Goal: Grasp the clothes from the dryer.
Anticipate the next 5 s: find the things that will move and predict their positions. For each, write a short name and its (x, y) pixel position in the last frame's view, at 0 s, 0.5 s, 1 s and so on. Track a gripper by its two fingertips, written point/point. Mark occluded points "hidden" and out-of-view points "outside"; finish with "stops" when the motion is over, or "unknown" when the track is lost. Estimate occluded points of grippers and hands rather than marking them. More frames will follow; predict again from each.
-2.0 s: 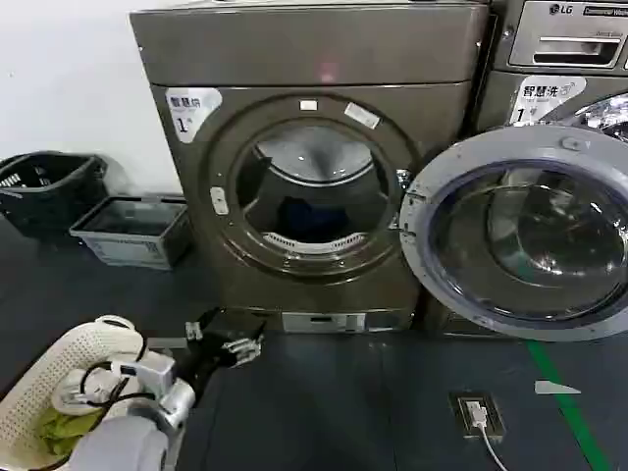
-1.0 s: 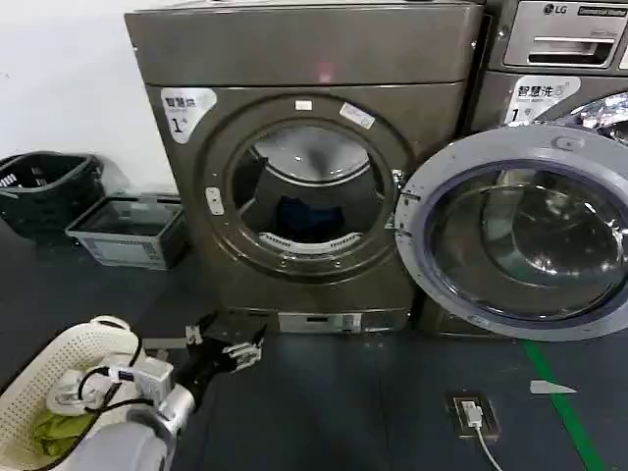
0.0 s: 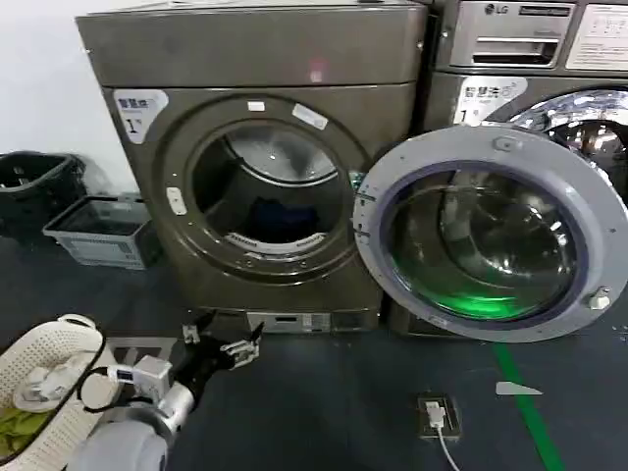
dark blue clothes: (282, 220) (279, 222) (277, 224) (275, 227) (273, 233) (271, 241) (268, 249) (265, 259) (262, 270) (258, 281) (253, 297)
black two-finger gripper: (215, 310)/(263, 322) (214, 311)/(262, 322) (212, 312)/(260, 323) (211, 313)/(259, 324) (212, 315)/(260, 325) (211, 316)/(259, 326) (210, 317)/(258, 327) (210, 318)/(258, 329) stops

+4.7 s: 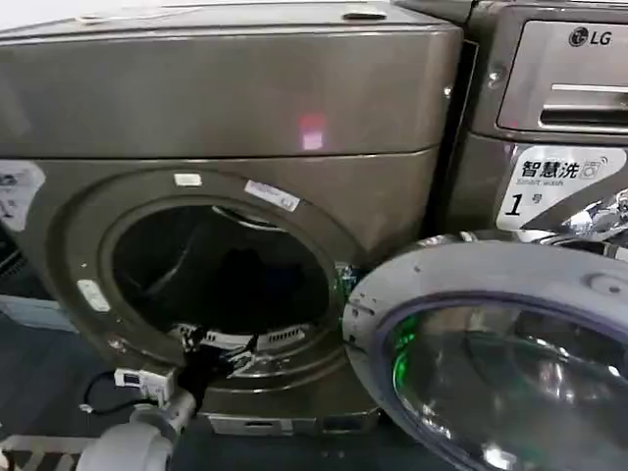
dark blue clothes: (257, 286) (249, 304) (243, 321) (240, 329) stops
black two-finger gripper: (209, 320)/(257, 333) (208, 321)/(257, 334) (208, 321)/(257, 334) (210, 316)/(257, 328) (215, 301)/(257, 312) (203, 286)/(239, 294) (210, 289)/(243, 296) (216, 293)/(247, 297) (216, 303)/(242, 310) (213, 316)/(236, 326) (213, 324)/(233, 333)

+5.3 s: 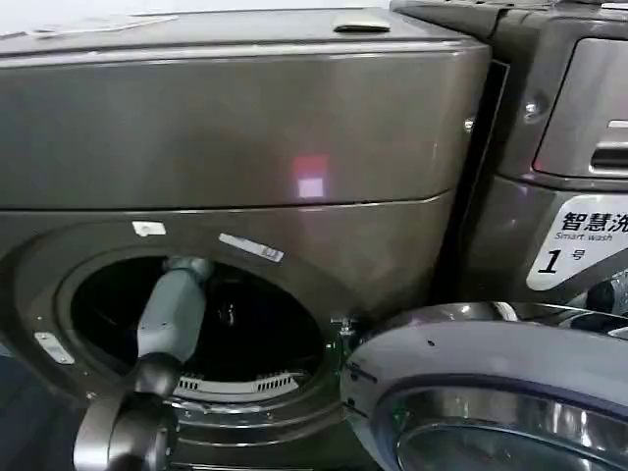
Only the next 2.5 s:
dark blue clothes: (237, 331) (233, 330) (237, 322) (235, 310) (230, 305) (226, 304)
black two-finger gripper: (214, 328)/(232, 336) (222, 326)/(228, 328) (227, 311)/(233, 313) (229, 285)/(235, 287) (224, 269)/(230, 271) (221, 263)/(226, 265)

